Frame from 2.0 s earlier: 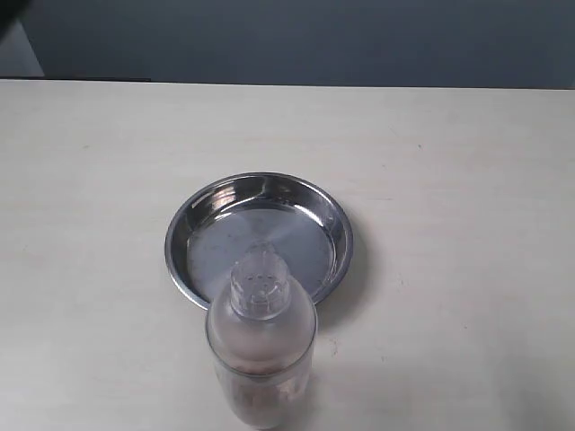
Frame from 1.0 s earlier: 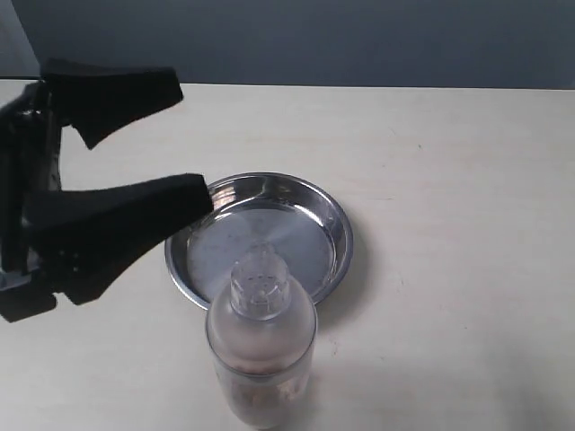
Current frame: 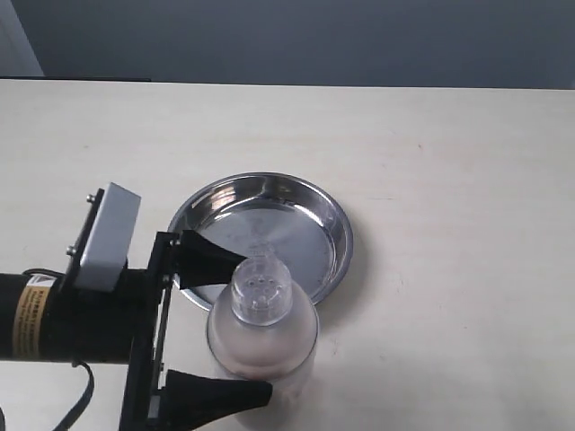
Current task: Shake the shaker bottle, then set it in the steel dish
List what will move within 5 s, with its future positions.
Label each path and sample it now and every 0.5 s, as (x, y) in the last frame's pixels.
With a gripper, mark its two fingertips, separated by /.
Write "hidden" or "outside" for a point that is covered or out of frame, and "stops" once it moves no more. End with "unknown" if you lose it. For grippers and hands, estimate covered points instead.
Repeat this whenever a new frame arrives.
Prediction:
clear plastic shaker bottle: (262, 343) (263, 339) (268, 313) (272, 310) (261, 264) (223, 145) (226, 104) (252, 101) (257, 120) (257, 84) (254, 48)
black robot gripper: (270, 393)/(257, 269) (283, 404)/(253, 291) (307, 371)/(270, 288) (316, 366)/(278, 293) (305, 319)/(265, 254) (270, 188)/(232, 153) (278, 133)/(226, 100) (317, 132)/(252, 101) (317, 156)/(256, 122) (320, 112)/(251, 81) (320, 68)/(243, 42)

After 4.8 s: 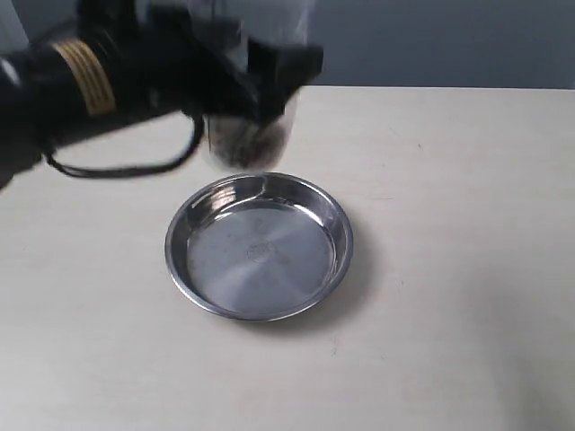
clear plastic shaker bottle: (256, 40) (251, 60) (246, 79) (256, 67) (266, 101) (271, 116) (271, 69) (279, 96) (281, 121) (278, 115) (273, 48)
black robot gripper: (323, 58)/(243, 32) (316, 82)/(241, 56) (309, 107)/(239, 80) (323, 87)/(248, 58) (328, 120)/(256, 88) (329, 143)/(260, 108) (336, 101)/(259, 64) (345, 130)/(269, 90) (341, 160)/(275, 123) (338, 150)/(273, 119) (345, 58)/(265, 29)

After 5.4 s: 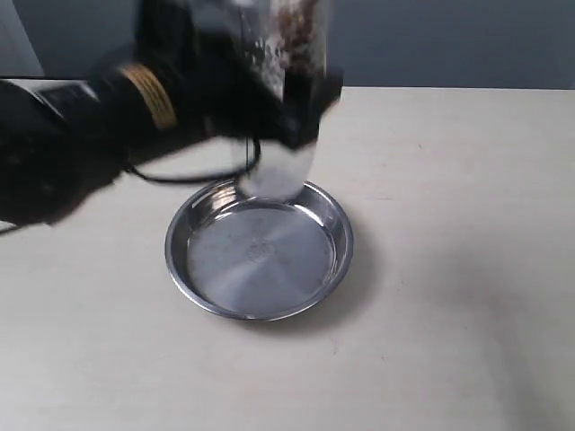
clear plastic shaker bottle: (279, 70) (257, 72) (250, 114) (258, 107) (270, 63) (269, 150) (271, 135) (273, 120) (268, 24) (264, 95) (260, 85)
black robot gripper: (341, 83)/(279, 56) (313, 95)/(244, 61) (300, 143)/(243, 118) (313, 133)/(253, 109) (333, 71)/(265, 49) (320, 173)/(265, 148) (323, 161)/(268, 133) (326, 149)/(271, 118) (338, 22)/(265, 10) (325, 114)/(260, 85) (321, 100)/(253, 74)

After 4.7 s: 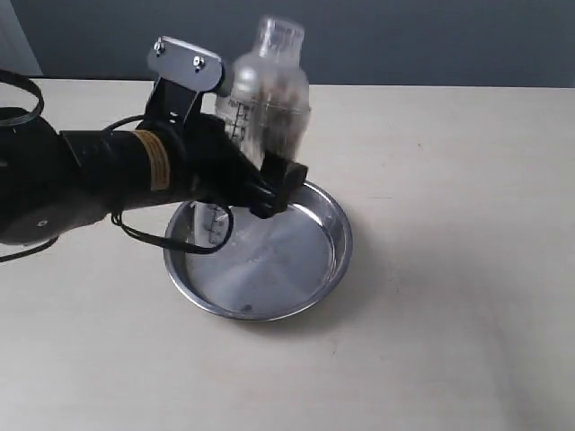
clear plastic shaker bottle: (256, 140) (263, 36) (268, 89) (268, 58) (267, 36) (263, 34) (265, 124) (280, 155) (284, 160) (277, 176) (271, 179)
black robot gripper: (306, 171)/(252, 140) (334, 38)/(254, 17) (328, 110)/(259, 81) (337, 71)/(257, 38) (337, 51)/(255, 20) (332, 32)/(254, 9) (320, 152)/(253, 118) (328, 185)/(267, 153) (332, 184)/(272, 161) (324, 196)/(268, 176) (317, 197)/(262, 179)

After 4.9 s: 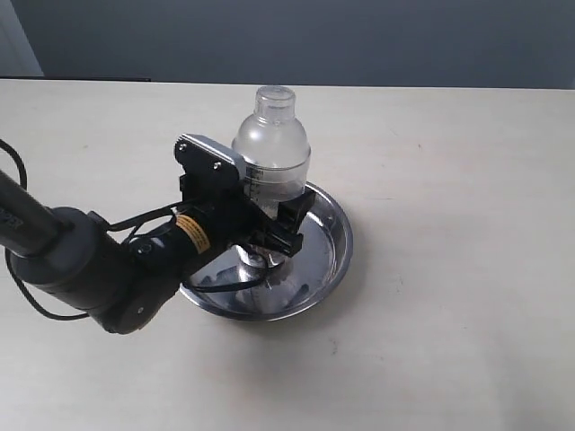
black robot gripper: (314, 196)/(261, 178) (323, 201)/(267, 183) (323, 194)/(264, 174) (171, 124)/(132, 105) (20, 54)/(0, 36) outside outside outside outside outside outside

